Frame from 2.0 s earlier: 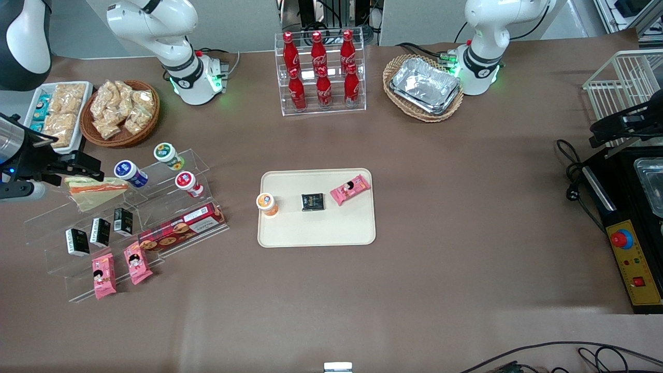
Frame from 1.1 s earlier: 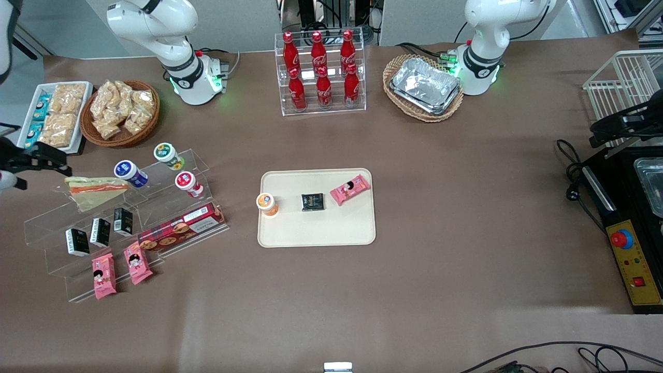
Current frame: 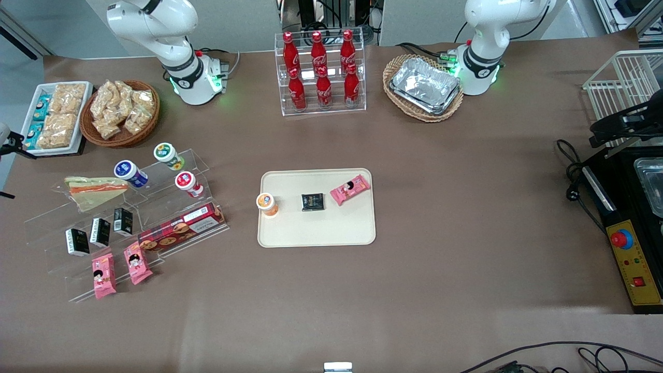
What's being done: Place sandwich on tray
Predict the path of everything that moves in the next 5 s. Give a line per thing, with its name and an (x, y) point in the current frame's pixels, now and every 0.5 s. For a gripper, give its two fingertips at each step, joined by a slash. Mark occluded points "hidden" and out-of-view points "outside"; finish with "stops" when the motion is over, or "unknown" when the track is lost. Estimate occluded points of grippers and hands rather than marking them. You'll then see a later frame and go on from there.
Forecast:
wrapped triangular sandwich: (96, 192) (96, 192) (96, 192) (96, 192) (96, 192) (96, 192) (89, 192) (81, 192) (74, 193) (118, 196) (195, 194)
gripper: (12, 195)/(33, 159) (31, 207)/(40, 171) (40, 208)/(46, 175) (57, 207)/(62, 176) (74, 205)/(77, 176) (78, 204)/(80, 176) (82, 198)/(83, 185) (68, 194)/(69, 186) (49, 192)/(51, 185) (96, 197)/(98, 189) (174, 193)/(177, 186)

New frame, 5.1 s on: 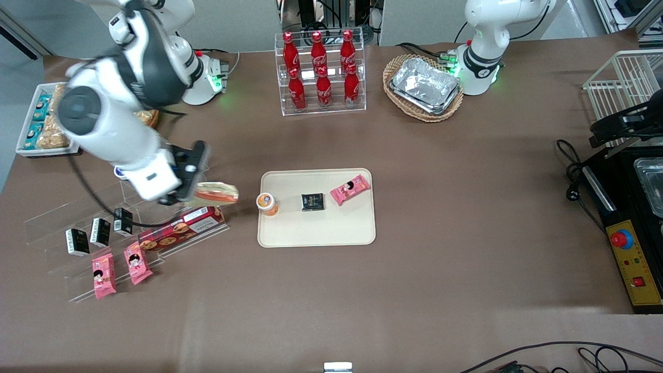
wrapped triangular sandwich: (210, 194) (272, 205) (307, 222) (322, 223) stops
gripper: (189, 193)/(191, 186) (253, 202)/(255, 195) (294, 224)/(296, 218) (316, 220)/(317, 214) (318, 225)/(321, 212) (315, 231)/(322, 205) (313, 222)/(321, 194) (277, 206)/(290, 174) (235, 168)/(263, 139) (183, 158)/(221, 148) (117, 178)/(156, 175)

